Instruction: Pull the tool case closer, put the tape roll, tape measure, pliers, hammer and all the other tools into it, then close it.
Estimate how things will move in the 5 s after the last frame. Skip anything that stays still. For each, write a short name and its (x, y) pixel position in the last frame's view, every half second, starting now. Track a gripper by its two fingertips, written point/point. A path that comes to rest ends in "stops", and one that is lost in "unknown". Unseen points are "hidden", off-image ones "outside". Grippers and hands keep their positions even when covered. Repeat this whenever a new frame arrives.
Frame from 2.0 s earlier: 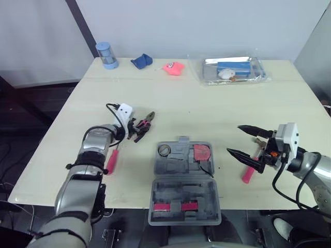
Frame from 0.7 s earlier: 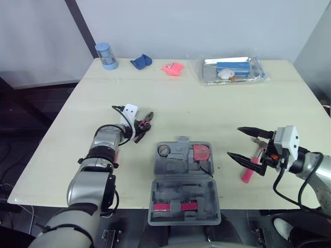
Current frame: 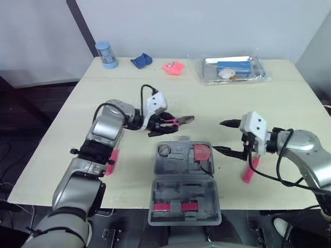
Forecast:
pink and black pliers: (173, 123) (188, 136) (193, 141) (191, 145) (188, 152) (185, 157) (184, 161) (178, 164) (175, 165) stops
left gripper: (174, 117)/(178, 129) (191, 129)/(194, 143) (198, 134)/(201, 149) (183, 135)/(185, 154) (158, 137)/(159, 162) (127, 143)/(128, 170) (113, 146)/(115, 173) (113, 145)/(115, 172) (114, 145)/(115, 172) (115, 146)/(117, 173) (118, 145)/(120, 173)
right gripper: (219, 123)/(212, 147) (211, 128)/(205, 150) (206, 136)/(203, 149) (204, 144)/(202, 150) (201, 149)/(200, 155) (198, 154)/(198, 159) (196, 158)/(196, 163) (190, 161)/(190, 166) (186, 162)/(186, 168) (185, 158)/(186, 167) (176, 150)/(177, 152)

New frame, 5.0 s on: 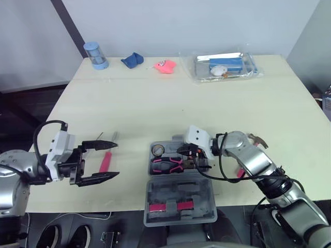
left gripper: (118, 145)/(120, 173) (120, 146)/(121, 174) (121, 149)/(122, 176) (123, 151)/(125, 178) (124, 154)/(128, 179) (134, 170)/(134, 176) (107, 167)/(107, 168) (65, 165)/(66, 166) (65, 175)/(65, 176) (123, 171)/(123, 173) (135, 174)/(135, 176)
right gripper: (176, 150)/(177, 152) (176, 158)/(177, 160) (178, 160)/(178, 162) (178, 161)/(179, 163) (188, 153)/(188, 156) (213, 172)/(213, 174) (245, 169)/(245, 171) (290, 169)/(289, 171) (306, 178)/(305, 180) (245, 171)/(244, 173) (227, 174)/(227, 176)

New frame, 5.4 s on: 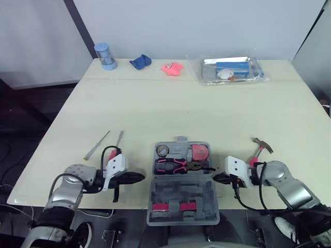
pink and black pliers: (178, 166) (178, 166) (178, 166) (181, 159) (184, 153) (184, 149) stops
grey tool case: (183, 184) (183, 184) (183, 183) (186, 176) (189, 169) (188, 164) (188, 161) stops
left gripper: (145, 176)/(145, 178) (151, 176)/(151, 178) (156, 176)/(156, 177) (160, 169)/(160, 170) (164, 162)/(164, 164) (164, 158)/(164, 159) (164, 155)/(164, 156) stops
right gripper: (213, 177)/(213, 179) (210, 176)/(210, 178) (208, 176)/(208, 177) (210, 169)/(210, 171) (212, 163)/(212, 165) (211, 159)/(211, 161) (211, 157)/(211, 158) stops

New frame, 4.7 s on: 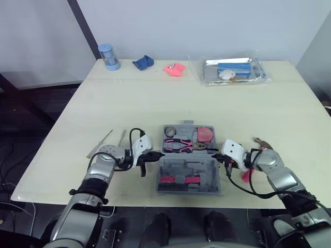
left gripper: (165, 154)/(165, 156) (165, 154)/(165, 156) (165, 154)/(165, 156) (154, 155)/(156, 157) (111, 160)/(121, 164) (67, 165)/(87, 171) (53, 172)/(75, 176) (72, 152)/(91, 157) (87, 146)/(104, 150) (93, 144)/(107, 147) (97, 142)/(101, 144)
right gripper: (212, 156)/(212, 157) (212, 156)/(212, 157) (213, 155)/(213, 157) (224, 156)/(223, 158) (261, 163)/(255, 167) (298, 170)/(287, 175) (316, 177)/(297, 185) (274, 160)/(263, 180) (250, 146)/(243, 173) (241, 140)/(236, 168) (240, 140)/(234, 169)

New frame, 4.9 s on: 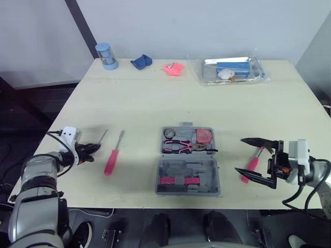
clear tester screwdriver: (97, 146) (98, 135) (106, 130) (142, 145) (172, 158) (177, 159) (179, 160) (181, 161) stops
left gripper: (97, 145)/(101, 146) (98, 133)/(102, 135) (107, 128)/(110, 130) (141, 143)/(143, 147) (170, 156)/(171, 160) (175, 158)/(176, 162) (177, 159)/(178, 163) (179, 160)/(180, 165) (181, 160)/(181, 166) (183, 160)/(183, 168) (185, 154)/(184, 162)
right gripper: (240, 139)/(234, 168) (238, 140)/(233, 169) (238, 141)/(233, 170) (246, 145)/(240, 173) (251, 148)/(246, 176) (250, 148)/(244, 176) (248, 148)/(241, 177) (247, 148)/(240, 176) stops

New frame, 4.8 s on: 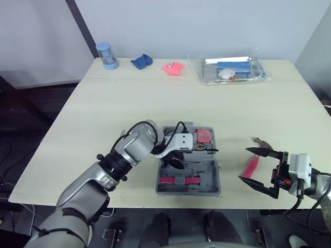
left gripper: (184, 160)/(184, 168) (186, 144)/(184, 153) (182, 136)/(183, 147) (179, 148)/(179, 151) (184, 161)/(184, 164) (185, 161)/(185, 164) (185, 161)/(185, 163) (176, 160)/(178, 163) (138, 165)/(146, 168) (100, 169)/(115, 172) (76, 168)/(95, 174)
right gripper: (245, 149)/(238, 176) (245, 149)/(238, 176) (245, 148)/(237, 176) (244, 147)/(236, 174) (245, 148)/(237, 175) (245, 150)/(238, 177) (246, 149)/(238, 176) (252, 150)/(244, 175) (275, 159)/(262, 178) (297, 168)/(280, 181) (311, 173)/(291, 182)

